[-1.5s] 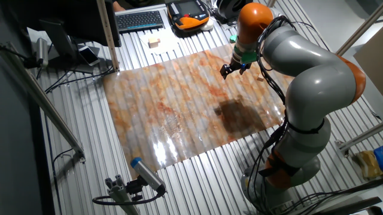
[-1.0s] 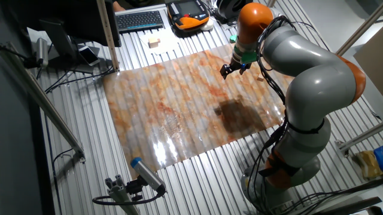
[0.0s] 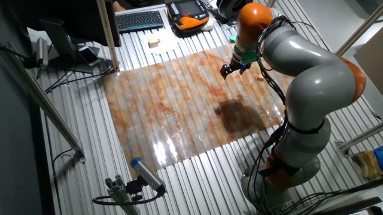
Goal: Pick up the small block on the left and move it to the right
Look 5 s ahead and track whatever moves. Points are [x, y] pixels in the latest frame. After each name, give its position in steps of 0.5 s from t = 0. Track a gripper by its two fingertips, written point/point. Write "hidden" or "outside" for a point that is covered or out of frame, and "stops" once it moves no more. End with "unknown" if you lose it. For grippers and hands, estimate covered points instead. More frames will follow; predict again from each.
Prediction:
gripper: [224, 77]/[239, 74] [226, 77]/[236, 74] [229, 77]/[233, 76] [231, 76]/[231, 76] [231, 76]/[231, 76] [231, 76]/[231, 76] [231, 76]/[231, 76] [236, 74]/[236, 74] [243, 71]/[243, 71] [249, 69]/[249, 69] [251, 69]/[251, 69]

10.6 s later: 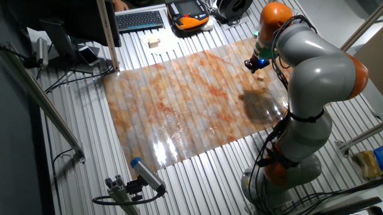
gripper: [251, 72]/[251, 72] [251, 72]/[251, 72] [251, 72]/[251, 72] [255, 70]/[255, 70] [261, 69]/[262, 69] [265, 69]/[266, 69] [267, 69]/[269, 69] [266, 69]/[271, 69] stops

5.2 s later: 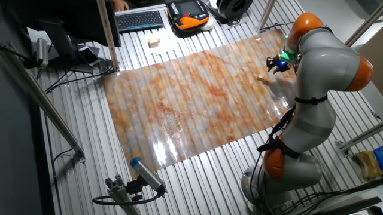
gripper: [267, 70]/[272, 72] [266, 71]/[271, 72] [264, 70]/[269, 72] [262, 71]/[266, 72] [260, 71]/[267, 73] [258, 71]/[266, 74] [257, 72]/[265, 75] stops

